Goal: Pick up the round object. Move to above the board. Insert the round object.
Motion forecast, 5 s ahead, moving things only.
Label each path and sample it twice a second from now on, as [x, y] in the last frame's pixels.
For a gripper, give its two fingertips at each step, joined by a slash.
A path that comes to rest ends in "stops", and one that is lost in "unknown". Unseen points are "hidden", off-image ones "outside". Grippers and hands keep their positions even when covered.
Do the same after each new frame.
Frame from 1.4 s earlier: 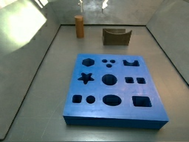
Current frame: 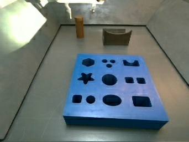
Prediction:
brown cylinder: [79, 27] [80, 26] [80, 26] [80, 25] [81, 18] [82, 7] [83, 0] hidden [82, 0] [83, 2] [84, 9]
gripper: [90, 19]/[73, 19] [86, 24]/[77, 23] [85, 23]/[77, 23] [84, 23]/[77, 23] [85, 15]/[78, 15] [86, 3]/[79, 3] outside outside outside outside [93, 3]/[80, 2]

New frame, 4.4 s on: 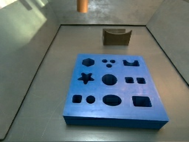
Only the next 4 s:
brown cylinder: [82, 0] [84, 8] [88, 19] [91, 28] [100, 43] [110, 59] [118, 67] [113, 65] [106, 74]
blue board with shaped holes: [113, 90] [113, 90] [113, 90] [113, 90] [113, 90] [113, 90] [113, 90] [113, 90] [108, 88]
gripper: outside outside [98, 14]/[82, 13] [100, 21]/[84, 20] [110, 40]/[94, 40] [119, 60]/[103, 59] [126, 63]/[111, 63] [120, 61]/[106, 61] [114, 71]/[100, 71]

